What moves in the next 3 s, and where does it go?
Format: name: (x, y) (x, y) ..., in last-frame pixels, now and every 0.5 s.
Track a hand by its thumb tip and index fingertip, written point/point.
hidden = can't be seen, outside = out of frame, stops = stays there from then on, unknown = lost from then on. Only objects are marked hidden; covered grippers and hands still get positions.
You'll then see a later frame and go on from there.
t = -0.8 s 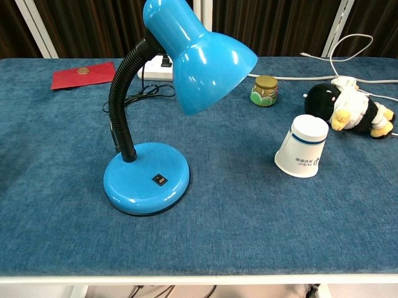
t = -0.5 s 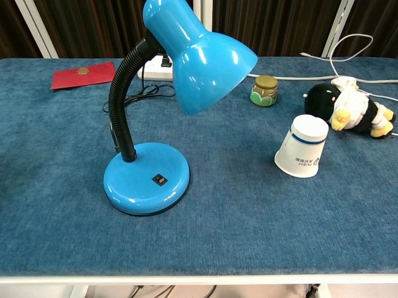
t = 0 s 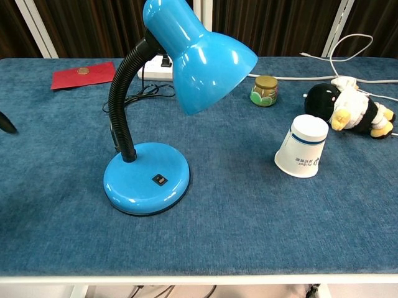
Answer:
robot hand: (0, 168)/(16, 132) (71, 192)/(109, 148) (115, 209)/(164, 164) (115, 214)/(162, 175) (114, 216)/(160, 182) (115, 219)/(160, 183) (80, 198)/(120, 168)

